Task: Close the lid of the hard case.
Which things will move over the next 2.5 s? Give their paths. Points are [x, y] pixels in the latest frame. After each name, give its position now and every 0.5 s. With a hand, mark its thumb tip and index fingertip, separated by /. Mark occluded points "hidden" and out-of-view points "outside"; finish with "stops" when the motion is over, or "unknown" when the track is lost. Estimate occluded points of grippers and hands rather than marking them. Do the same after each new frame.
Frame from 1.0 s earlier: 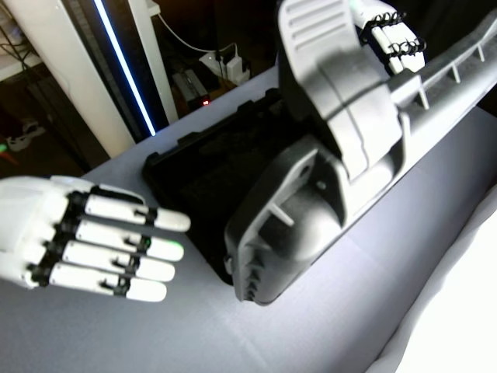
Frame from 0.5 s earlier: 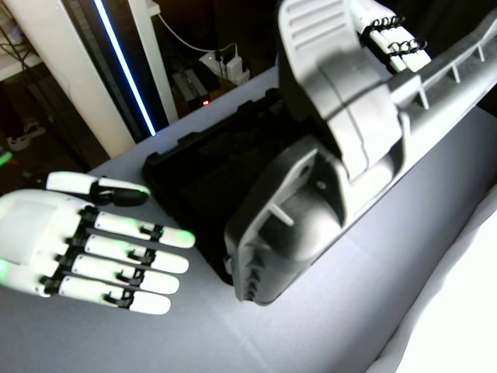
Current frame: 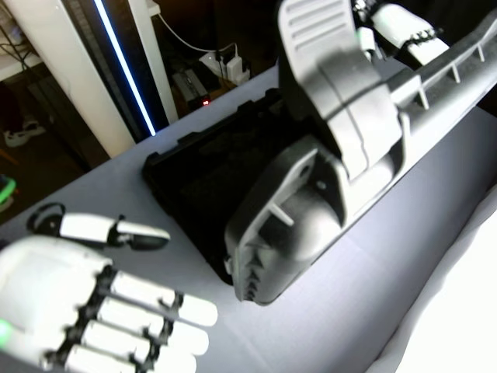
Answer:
black hard case lid: [353, 157] [353, 157] [341, 148] [304, 132] [255, 141] [254, 145]
left robot hand: [169, 238]/[217, 315] [200, 267]/[255, 360] [223, 242]/[288, 321] [200, 207]/[270, 271] [177, 185]/[246, 228] [171, 185]/[235, 231]
right robot hand: [371, 72]/[435, 96] [383, 98]/[456, 135] [382, 96]/[456, 138] [364, 70]/[432, 117] [345, 53]/[408, 101] [338, 51]/[398, 98]

